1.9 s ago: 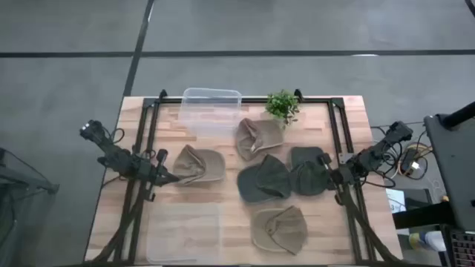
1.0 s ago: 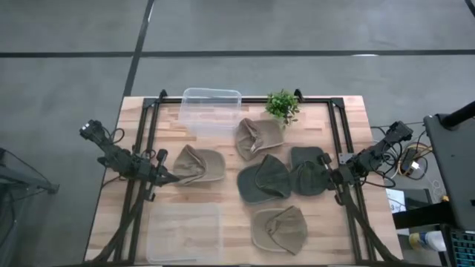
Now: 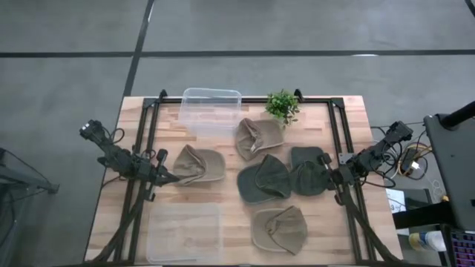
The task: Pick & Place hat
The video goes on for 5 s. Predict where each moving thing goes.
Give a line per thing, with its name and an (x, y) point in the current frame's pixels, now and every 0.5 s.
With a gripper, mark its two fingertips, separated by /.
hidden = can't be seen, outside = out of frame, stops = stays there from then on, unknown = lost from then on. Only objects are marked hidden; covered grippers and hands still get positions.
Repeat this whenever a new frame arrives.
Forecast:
dark green cap: (311, 172) (311, 172) (311, 172) (311, 172) (311, 172) (311, 172) (311, 172) (311, 172) (311, 172) (309, 173) (307, 163)
robot's right gripper: (311, 188)/(311, 188) (316, 184)/(316, 184) (313, 170)/(312, 169) (304, 156)/(306, 150) (303, 151)/(309, 147) (310, 153)/(317, 150) (321, 154)/(330, 151) (319, 156)/(328, 153) (316, 158)/(324, 156) (315, 159)/(319, 158) (313, 149)/(313, 149)

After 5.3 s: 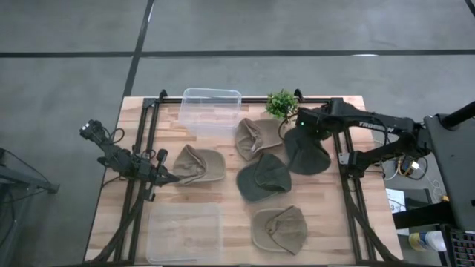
dark green cap: (307, 151) (299, 142) (287, 144) (266, 148) (244, 151) (221, 150) (214, 151) (207, 153) (204, 153) (199, 144) (194, 133)
robot's left gripper: (179, 180)/(179, 180) (179, 180)/(179, 180) (179, 179)/(179, 179) (176, 169)/(176, 169) (176, 156)/(175, 159) (176, 148)/(175, 153) (178, 147)/(179, 153) (182, 149)/(184, 156) (183, 150)/(184, 156) (184, 155)/(184, 155) (178, 145)/(178, 145)
robot's right gripper: (315, 136)/(315, 136) (308, 130)/(308, 130) (299, 133)/(299, 133) (274, 131)/(274, 131) (252, 137)/(253, 137) (232, 136)/(232, 136) (223, 136)/(223, 136) (215, 138)/(215, 138) (214, 140)/(214, 139) (213, 140)/(213, 140) (226, 131)/(228, 125)

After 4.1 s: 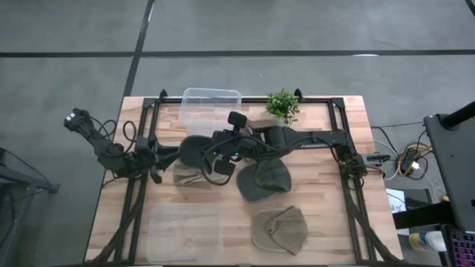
dark green cap: (204, 153) (198, 142) (192, 131) (185, 118) (183, 111) (187, 114) (193, 112) (209, 108) (207, 101) stops
robot's left gripper: (183, 151)/(184, 156) (184, 155)/(184, 155) (175, 141)/(175, 141) (161, 122)/(161, 122) (158, 118)/(158, 118) (162, 121)/(162, 121) (170, 121)/(170, 121) (187, 113)/(187, 113) (185, 106)/(185, 106) (188, 103)/(189, 103) (191, 106)/(193, 104)
robot's right gripper: (214, 140)/(214, 139) (214, 140)/(214, 139) (230, 129)/(232, 122) (237, 143)/(239, 135) (240, 172)/(241, 165) (225, 227)/(224, 219) (234, 224)/(232, 216) (250, 210)/(249, 202) stops

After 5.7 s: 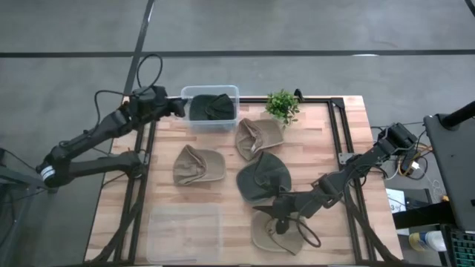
grey-green cap: (264, 178) (264, 178) (264, 178) (265, 176) (266, 174) (258, 161) (252, 146) (244, 134) (236, 127) (232, 125) (232, 125)
robot's left gripper: (180, 99)/(186, 100) (184, 103)/(189, 104) (188, 101)/(192, 103) (188, 101)/(192, 103) (189, 104)/(193, 106) (189, 104)/(193, 106) (194, 113)/(196, 114) (197, 119)/(199, 120) (200, 121)/(201, 122) (205, 120)/(207, 121) (210, 123)/(210, 123)
robot's right gripper: (253, 207)/(252, 199) (258, 203)/(258, 195) (262, 203)/(261, 196) (266, 201)/(264, 195) (262, 191)/(262, 191) (256, 182)/(256, 182) (250, 166)/(250, 166) (241, 153)/(241, 153) (234, 147)/(234, 147) (230, 147)/(230, 146) (230, 146)/(230, 146)

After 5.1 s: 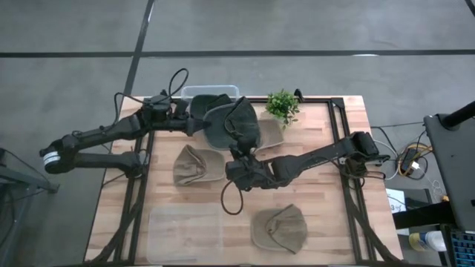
grey-green cap: (232, 125) (223, 111) (212, 103) stops
robot's left gripper: (210, 123)/(210, 123) (202, 112)/(202, 112) (190, 99)/(190, 99) (192, 103)/(192, 103) (191, 103)/(192, 103) (187, 103)/(192, 104) (178, 93)/(184, 94) (183, 99)/(187, 101) (185, 102)/(189, 104) stops
robot's right gripper: (230, 146)/(230, 146) (234, 152)/(235, 147) (237, 162)/(239, 156) (237, 163)/(239, 157) (239, 163)/(240, 157) (239, 164)/(241, 158) (240, 164)/(242, 158) (248, 166)/(251, 159) (262, 194)/(262, 187) (268, 211)/(268, 204) (271, 212)/(271, 205)

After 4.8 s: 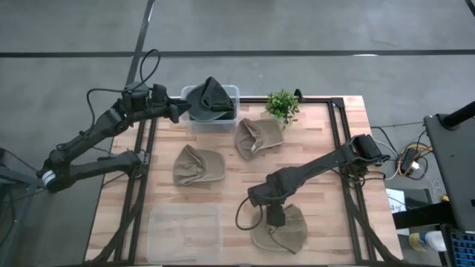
khaki cap: (280, 230) (280, 230) (280, 230) (268, 200) (255, 169) (245, 149) (241, 145) (237, 141) (235, 135) (230, 112) (213, 90)
robot's left gripper: (186, 102)/(190, 105) (186, 102)/(190, 105) (186, 102)/(190, 105) (190, 108)/(193, 110) (196, 114)/(197, 121) (206, 119)/(207, 126) (216, 121)/(216, 128) (219, 121)/(220, 127) (218, 121)/(219, 122) (209, 101)/(209, 101) (182, 80)/(182, 80)
robot's right gripper: (272, 211)/(272, 204) (273, 214)/(273, 207) (276, 213)/(276, 213) (269, 189)/(269, 189) (258, 155)/(258, 155) (255, 133)/(255, 133) (249, 130)/(249, 130) (245, 132)/(245, 131) (245, 131)/(245, 130) (246, 127)/(250, 120) (236, 138)/(241, 130)

